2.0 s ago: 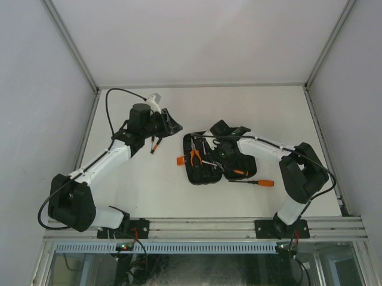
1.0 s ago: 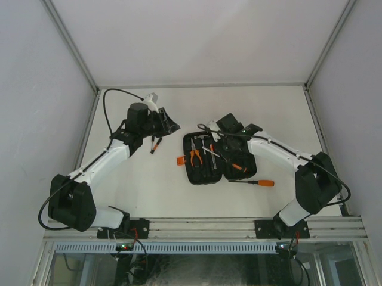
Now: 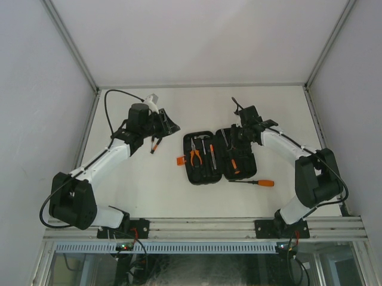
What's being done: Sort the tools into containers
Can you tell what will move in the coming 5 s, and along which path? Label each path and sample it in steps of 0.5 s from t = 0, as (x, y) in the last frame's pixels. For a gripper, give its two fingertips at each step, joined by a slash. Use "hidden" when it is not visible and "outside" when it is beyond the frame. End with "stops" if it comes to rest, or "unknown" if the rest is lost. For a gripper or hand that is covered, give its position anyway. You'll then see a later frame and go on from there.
open black tool case: (220, 156) (220, 156) (220, 156) (220, 156) (220, 156) (220, 156) (220, 156) (220, 156) (220, 156) (220, 156) (208, 161)
orange screwdriver with silver shaft: (230, 151) (228, 156) (226, 157) (227, 157) (227, 158) (227, 158) (227, 158) (227, 158) (227, 158) (227, 158) (214, 165)
robot's left gripper: (174, 129)/(179, 128) (174, 131)/(179, 130) (174, 131)/(179, 130) (170, 136)/(176, 134) (154, 136)/(165, 132) (129, 126)/(146, 118) (122, 129)/(138, 119) (136, 134)/(151, 123) (143, 137)/(158, 128) (148, 139)/(163, 131) (153, 141)/(167, 134)
robot's right gripper: (228, 150)/(231, 150) (227, 155)/(230, 156) (226, 156)/(228, 156) (227, 155)/(232, 156) (228, 144)/(239, 145) (234, 136)/(250, 137) (238, 133)/(255, 137) (219, 148)/(233, 149) (213, 150)/(223, 150) (214, 152)/(222, 153) (204, 157)/(210, 157)

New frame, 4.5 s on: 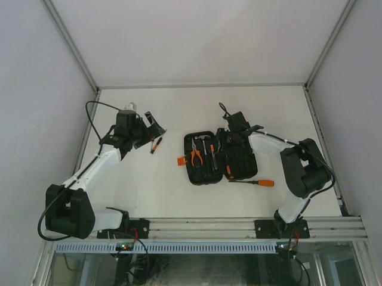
open black tool case: (220, 156) (207, 161) (207, 161) (207, 161) (207, 161) (206, 159) (208, 158) (208, 158) (208, 158) (207, 158) (204, 159)
orange screwdriver with silver shaft: (227, 158) (213, 166) (213, 166) (213, 166) (213, 166) (212, 163) (214, 161) (214, 160) (214, 160) (213, 161) (211, 162)
robot's left gripper: (149, 140)/(164, 131) (153, 141)/(168, 134) (154, 143)/(169, 137) (156, 147)/(170, 142) (166, 151)/(179, 147) (172, 163)/(185, 161) (174, 167)/(187, 166) (168, 162)/(182, 160) (172, 152)/(186, 151) stops
robot's right gripper: (214, 153)/(221, 153) (203, 156)/(209, 157) (214, 142)/(222, 142) (246, 148)/(253, 151) (238, 151)/(244, 154) (233, 145)/(238, 148) (234, 131)/(244, 135) (219, 142)/(226, 142) (219, 156)/(224, 156) (218, 165)/(224, 164) (215, 165)/(220, 165)

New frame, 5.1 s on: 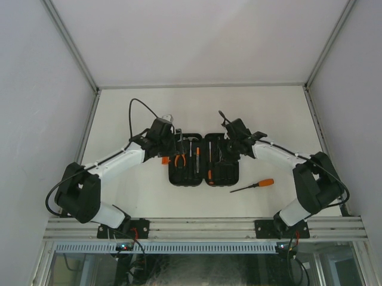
robot's left gripper: (172, 153)/(185, 151) (181, 152)/(194, 152) (188, 157)/(199, 157) (196, 164)/(205, 166) (203, 168)/(208, 169) (202, 170)/(206, 171) (203, 171)/(206, 171) stops
robot's right gripper: (217, 161)/(222, 161) (218, 163)/(223, 163) (207, 165)/(211, 165) (216, 154)/(220, 155) (218, 153)/(221, 154) (212, 146)/(216, 147) (209, 143)/(212, 144) (207, 142)/(210, 143) (209, 144)/(211, 145) stops

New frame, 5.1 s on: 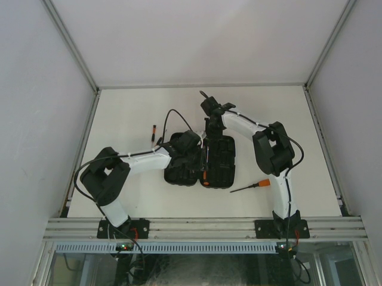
open black tool case: (200, 160) (200, 160) (200, 160) (200, 160) (200, 160) (199, 162) (196, 168) stops
orange screwdriver with silver shaft: (207, 164) (207, 163) (207, 163) (207, 163) (206, 163) (205, 165) (202, 172) stops
robot's left gripper: (206, 169)/(207, 169) (206, 169)/(207, 169) (205, 168)/(206, 168) (205, 169)/(206, 169) (205, 169)/(206, 169) (204, 170)/(205, 170) (200, 178)/(200, 178) stops
robot's right gripper: (210, 145)/(210, 145) (211, 148)/(211, 148) (211, 148)/(211, 148) (210, 149)/(211, 149) (210, 150)/(210, 150) (209, 150)/(209, 150) (207, 155)/(207, 155) (212, 151)/(215, 151) (210, 152)/(212, 152) (208, 152)/(208, 152) (208, 153)/(208, 153)

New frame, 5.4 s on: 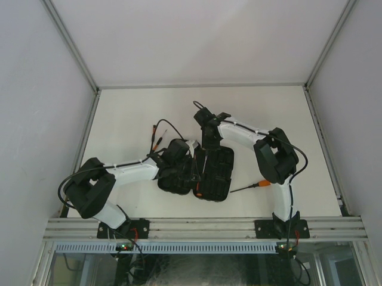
orange screwdriver with silver shaft: (203, 174) (203, 174) (202, 174) (197, 174) (193, 175) (193, 175) (200, 170) (202, 167) stops
robot's left gripper: (199, 180)/(199, 180) (199, 180)/(199, 180) (197, 180)/(197, 180) (184, 167)/(187, 167) (173, 152)/(178, 151) (169, 152)/(175, 152) (166, 152)/(173, 151) stops
robot's right gripper: (208, 154)/(208, 154) (208, 157)/(208, 157) (207, 157)/(207, 157) (204, 150)/(206, 151) (218, 158)/(229, 159) (218, 176)/(226, 177) (226, 168)/(229, 169) (229, 156)/(238, 156) (246, 157)/(257, 162) (258, 171)/(266, 181) (262, 181)/(269, 192)

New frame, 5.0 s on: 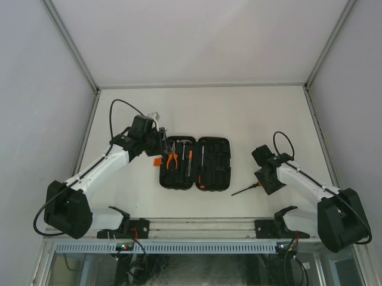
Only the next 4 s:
open black tool case: (195, 163) (195, 163) (195, 163) (195, 163) (195, 163) (198, 162) (202, 161) (206, 159) (207, 159)
orange screwdriver with silver shaft: (202, 167) (202, 167) (202, 167) (202, 167) (202, 167) (205, 166) (209, 164) (213, 161) (214, 161)
orange screwdriver with dark shaft: (254, 186) (254, 185) (256, 185) (254, 163) (243, 158) (234, 155) (227, 152) (220, 150) (218, 149)
robot's left gripper: (163, 152)/(171, 150) (163, 152)/(171, 151) (161, 152)/(169, 150) (150, 155)/(160, 151) (159, 160)/(169, 156) (170, 167)/(180, 164) (169, 163)/(179, 161) (165, 162)/(175, 159) (164, 162)/(175, 159)
robot's right gripper: (262, 181)/(268, 191) (262, 180)/(266, 186) (263, 178)/(266, 181) (257, 151)/(261, 153) (241, 146)/(245, 147) (235, 141)/(238, 142) (213, 136)/(217, 136) (212, 141)/(216, 140) (213, 140)/(217, 138)

